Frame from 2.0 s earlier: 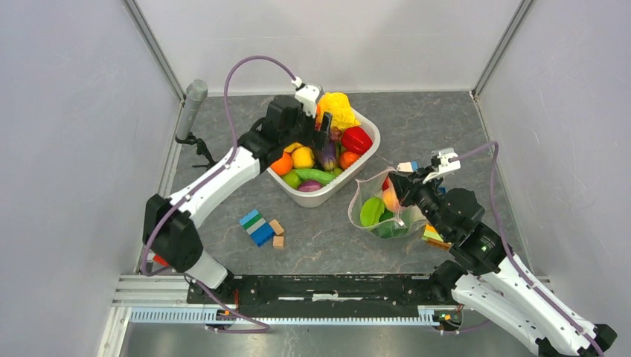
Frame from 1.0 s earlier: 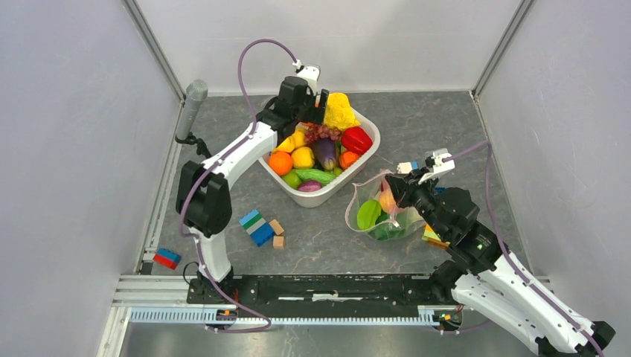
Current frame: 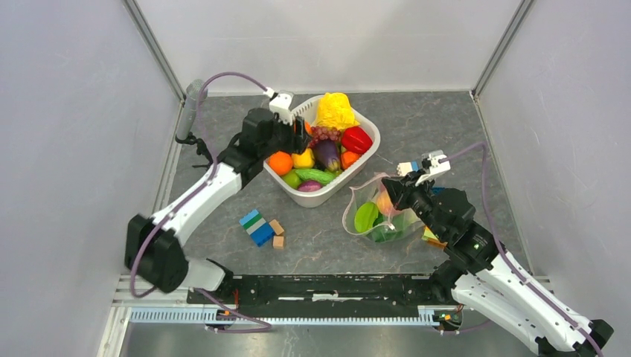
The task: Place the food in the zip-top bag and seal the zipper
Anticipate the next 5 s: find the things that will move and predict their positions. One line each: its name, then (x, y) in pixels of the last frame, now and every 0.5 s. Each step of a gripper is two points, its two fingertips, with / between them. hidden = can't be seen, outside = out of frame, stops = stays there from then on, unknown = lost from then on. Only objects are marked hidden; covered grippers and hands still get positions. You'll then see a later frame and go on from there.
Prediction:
clear zip-top bag with toy food: (381, 208) (379, 209) (380, 209) (394, 201) (410, 194) (394, 198) (382, 193) (382, 196) (389, 198) (387, 202) (382, 207)
orange: (301, 130) (340, 184) (362, 201) (382, 203) (403, 204) (384, 203) (390, 207) (394, 210) (398, 210) (398, 214) (392, 216)
robot's left gripper: (296, 133)/(312, 138) (337, 182)/(347, 196) (360, 200)/(369, 214) (362, 191)/(379, 212) (335, 165)/(353, 191) (340, 185)/(360, 204) (352, 195)/(360, 201) (348, 184)/(358, 192) (319, 170)/(344, 185) (294, 157)/(320, 165) (276, 155)/(303, 158)
robot's right gripper: (384, 177)/(385, 177) (377, 178)/(378, 178) (374, 179)/(374, 179) (378, 177)/(378, 176) (435, 157)/(435, 157) (394, 158)/(394, 158) (391, 158)/(392, 158) (406, 160)/(406, 159) (410, 162)/(411, 162) (413, 165)/(413, 165) (386, 171)/(387, 171)

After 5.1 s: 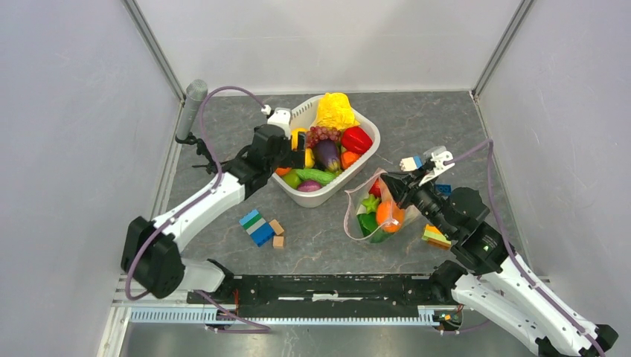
yellow lemon: hidden hidden hidden hidden hidden hidden (320, 171) (349, 206) (363, 213) (362, 218) (363, 221)
robot's left gripper: (275, 149)/(302, 152) (269, 140)/(295, 145) (271, 142)/(296, 146) (277, 137)/(295, 140) (279, 135)/(298, 139) (295, 142)/(311, 147) (322, 160)/(328, 174) (359, 197)/(361, 213) (362, 205)/(370, 218) (357, 190)/(371, 210) (340, 179)/(359, 198)

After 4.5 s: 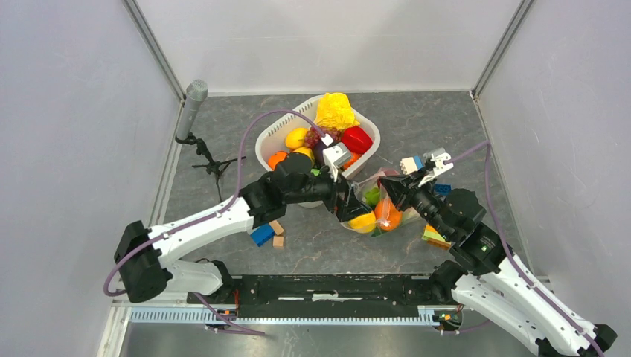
yellow lemon: (362, 219) (363, 222) (364, 224) (363, 224) (362, 222) (357, 218) (355, 213) (352, 210) stops
robot's left gripper: (356, 189)/(371, 209) (340, 179)/(359, 199) (346, 176)/(363, 198) (361, 181)/(366, 195) (363, 186)/(364, 188) (361, 181)/(361, 181) (353, 171)/(353, 171) stops
robot's right gripper: (382, 176)/(383, 176) (384, 176)/(385, 176) (382, 179)/(383, 179) (381, 181)/(382, 180) (381, 181)/(382, 180) (380, 183)/(390, 176) (378, 203)/(396, 186) (372, 214)/(385, 195) (369, 227)/(377, 208) (366, 221)/(370, 211) (366, 218)/(369, 211)

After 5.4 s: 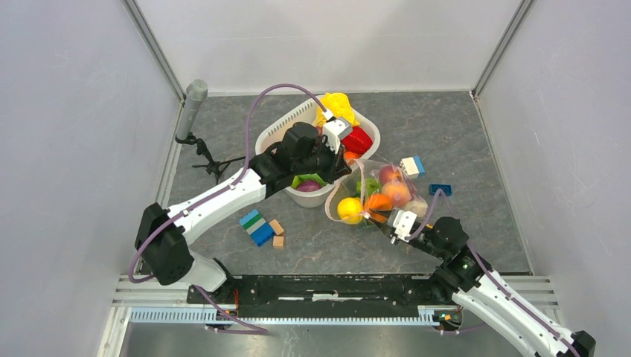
clear zip-top bag with toy food: (376, 194) (375, 194) (373, 194) (367, 214) (360, 218) (356, 226) (356, 226) (356, 226) (354, 225) stops
orange: (379, 209) (380, 205) (385, 195) (383, 212) (368, 211) (345, 210) stops
yellow lemon: (350, 210) (351, 209) (356, 205) (351, 216) (343, 224) (334, 234) (334, 234) (334, 234) (330, 230) (324, 225) (323, 224)
robot's left gripper: (351, 170)/(351, 170) (351, 170)/(351, 170) (343, 163)/(343, 163) (317, 173)/(322, 179) (314, 165)/(325, 185) (362, 179)/(364, 205) (372, 187)/(373, 208) (372, 194)/(372, 197) (367, 193)/(367, 195) stops
robot's right gripper: (365, 216)/(368, 211) (367, 212)/(367, 212) (398, 189)/(398, 189) (390, 189)/(390, 189) (374, 193)/(374, 193) (368, 197)/(368, 197) (369, 197)/(369, 197) (370, 197)/(370, 197) (374, 192)/(374, 192) (380, 191)/(380, 191) (367, 205)/(374, 187)

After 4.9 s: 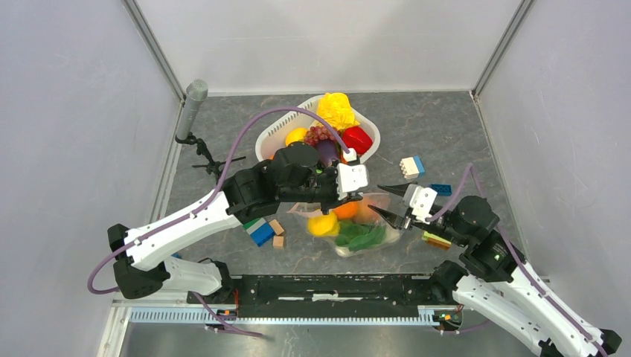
clear zip-top bag with toy food: (351, 223) (351, 223) (351, 222) (362, 216) (369, 211) (373, 208) (375, 203) (393, 175) (409, 153) (389, 182) (369, 212)
orange: (346, 206) (346, 206) (347, 205) (357, 202) (364, 198) (369, 194) (373, 189) (395, 167) (413, 154) (390, 190) (368, 226)
yellow lemon: (323, 224) (323, 224) (324, 222) (336, 216) (343, 209) (346, 204) (349, 196) (371, 161) (392, 135) (371, 170) (350, 205)
robot's left gripper: (362, 195)/(362, 197) (363, 197)/(363, 199) (363, 196)/(363, 198) (351, 194)/(352, 196) (341, 191)/(341, 193) (328, 189)/(328, 191) (320, 179)/(330, 200) (311, 167)/(330, 197) (300, 163)/(323, 191) (295, 158)/(320, 184) (295, 158)/(320, 183)
robot's right gripper: (368, 204)/(376, 186) (365, 199)/(366, 195) (370, 193)/(370, 193) (387, 181)/(387, 181) (400, 175)/(400, 175) (411, 172)/(411, 172) (408, 172)/(408, 172) (421, 150)/(421, 150) (362, 198)/(362, 198) (349, 245)/(348, 236) (365, 191)/(382, 176)

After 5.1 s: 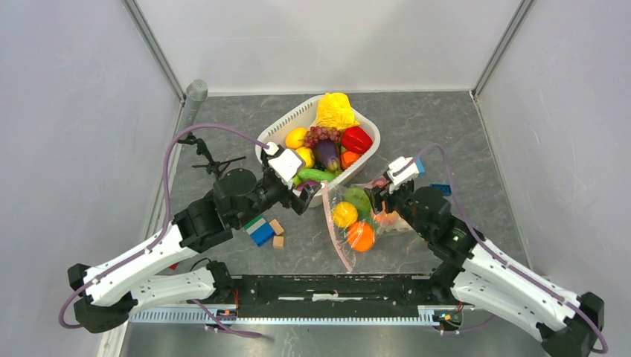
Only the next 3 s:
yellow lemon: (344, 215) (342, 219) (339, 226) (338, 229) stops
robot's left gripper: (296, 159)/(320, 184) (296, 159)/(320, 184) (296, 159)/(321, 184) (296, 162)/(321, 186) (296, 169)/(320, 192) (294, 170)/(319, 190) (256, 160)/(282, 165)
robot's right gripper: (365, 187)/(384, 175) (340, 219)/(349, 198) (336, 233)/(344, 203) (363, 194)/(388, 178) (345, 229)/(357, 205) (361, 200)/(384, 180) (398, 175)/(429, 171)

